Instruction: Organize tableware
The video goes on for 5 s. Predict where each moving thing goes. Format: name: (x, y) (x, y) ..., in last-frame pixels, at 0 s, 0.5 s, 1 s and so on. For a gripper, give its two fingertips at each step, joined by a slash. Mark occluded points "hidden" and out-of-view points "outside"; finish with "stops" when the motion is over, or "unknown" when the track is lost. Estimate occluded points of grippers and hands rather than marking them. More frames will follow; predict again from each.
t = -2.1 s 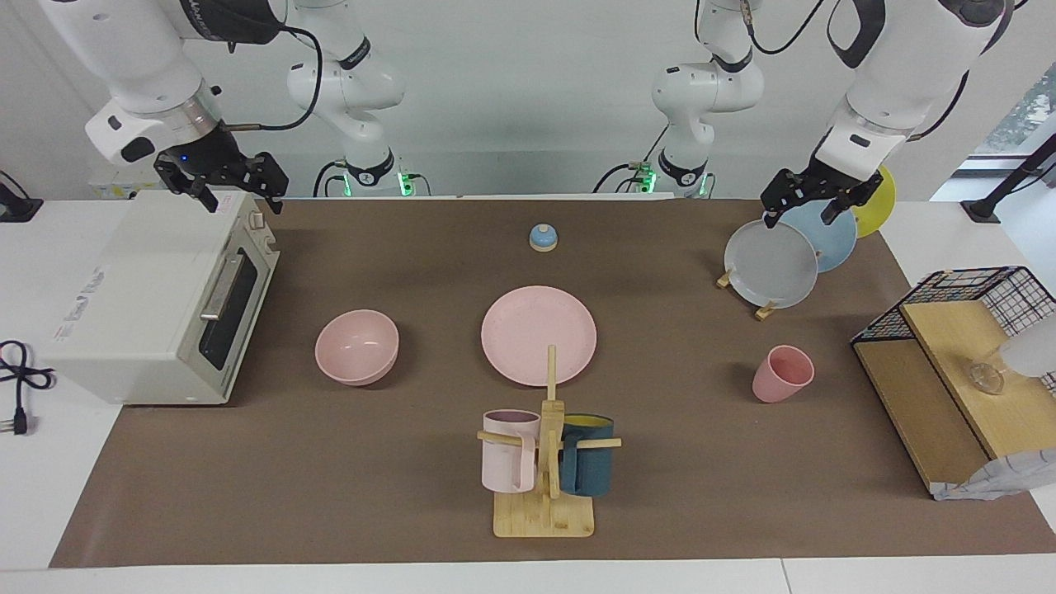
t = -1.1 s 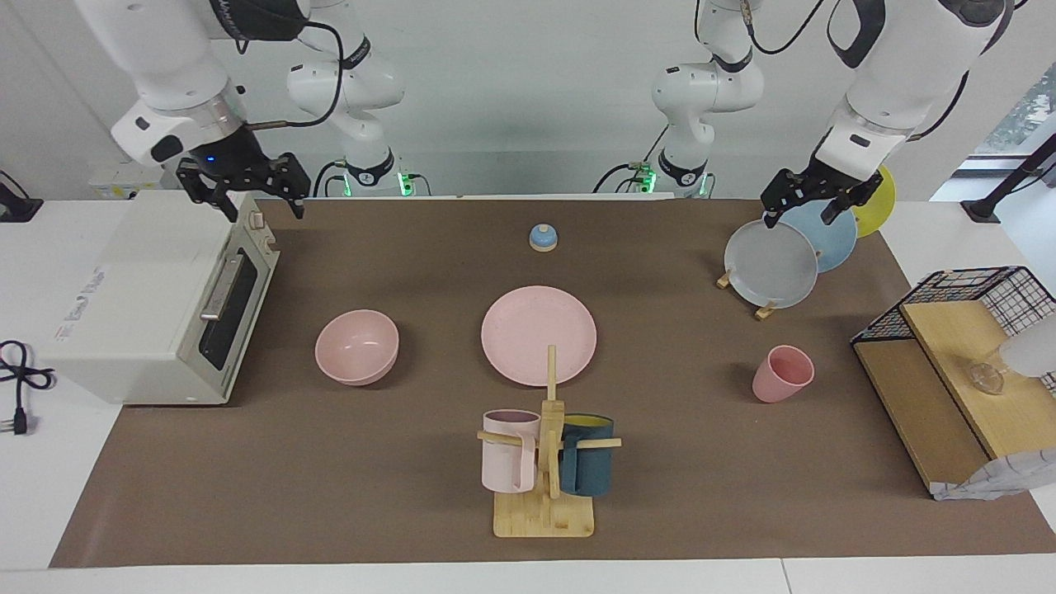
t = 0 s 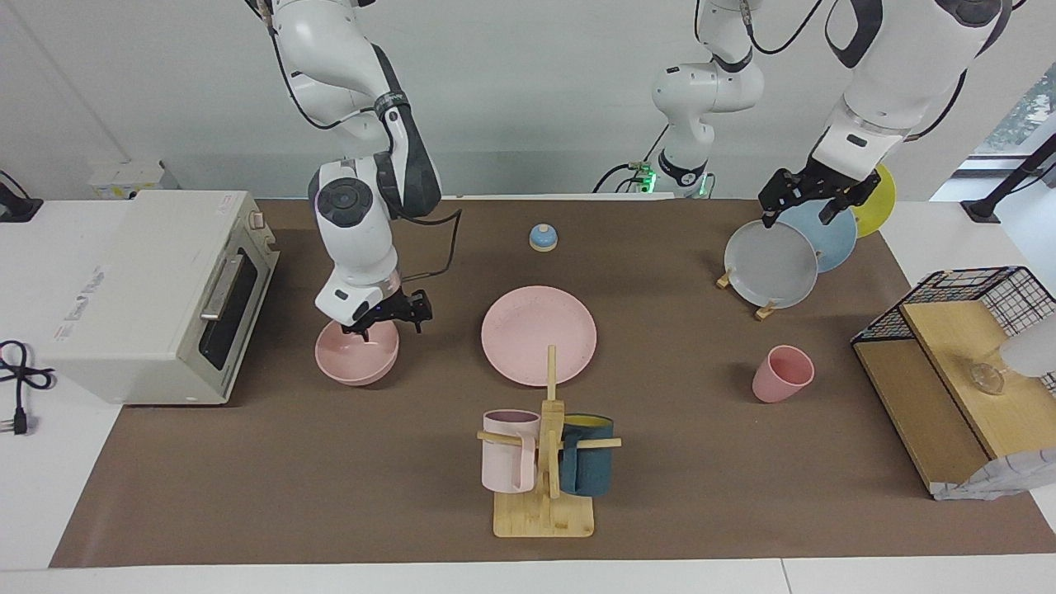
pink bowl: (356, 346) (356, 346) (370, 342) (447, 324) (513, 316) (535, 317) stops
robot's left gripper: (769, 224)/(822, 221) (771, 224)/(824, 221) (777, 226)/(829, 222) (791, 228)/(843, 223) (788, 252)/(839, 247) (787, 271)/(837, 266) (777, 316)/(825, 310) (765, 344)/(812, 338) (754, 356)/(800, 351) (745, 371)/(785, 367) (761, 372)/(769, 371)
robot's right gripper: (369, 338)/(414, 330) (384, 342)/(405, 339) (415, 333)/(417, 333) (513, 314)/(514, 313) (569, 315)/(571, 315) (571, 314)/(572, 313) (569, 314)/(573, 313) (554, 314)/(581, 309) (455, 311)/(500, 312) (317, 284)/(372, 287) (246, 239)/(304, 242)

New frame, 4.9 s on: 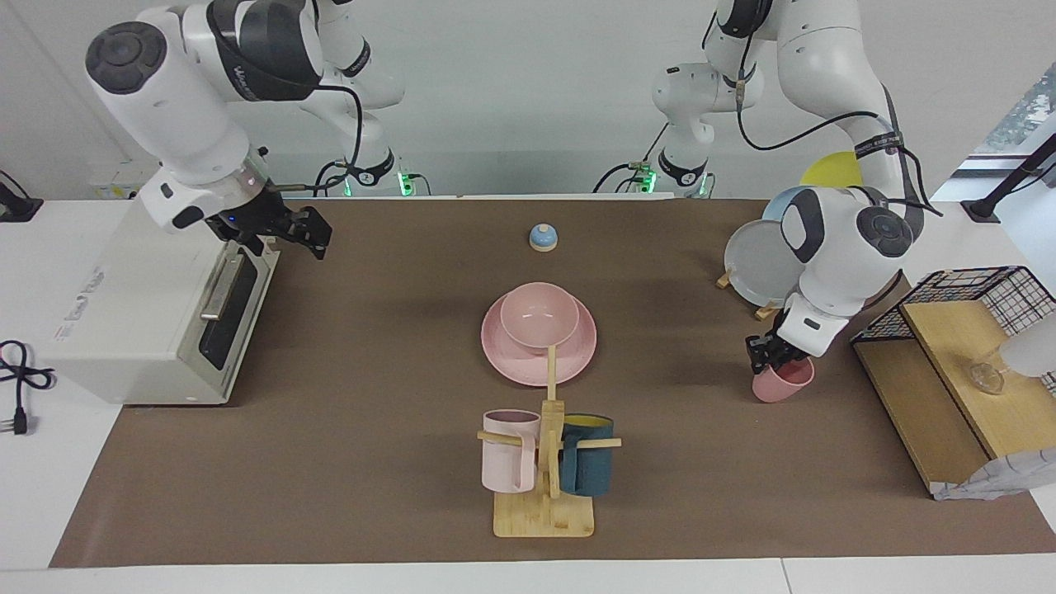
pink handleless cup: (784, 373) (774, 354) (706, 321) (624, 302) (556, 305) (548, 309) (542, 310) stops
robot's left gripper: (754, 372)/(772, 370) (769, 372)/(771, 372) (681, 311)/(683, 310) (546, 292)/(548, 291) (534, 312)/(537, 311) (523, 317)/(525, 316) (515, 321)/(533, 313) (553, 307)/(598, 288) (719, 266)/(771, 254) (758, 241)/(810, 235) (755, 227)/(808, 223)
robot's right gripper: (265, 253)/(322, 256) (230, 228)/(289, 232) (216, 227)/(272, 234) (210, 217)/(266, 223) (195, 223)/(254, 227) stops

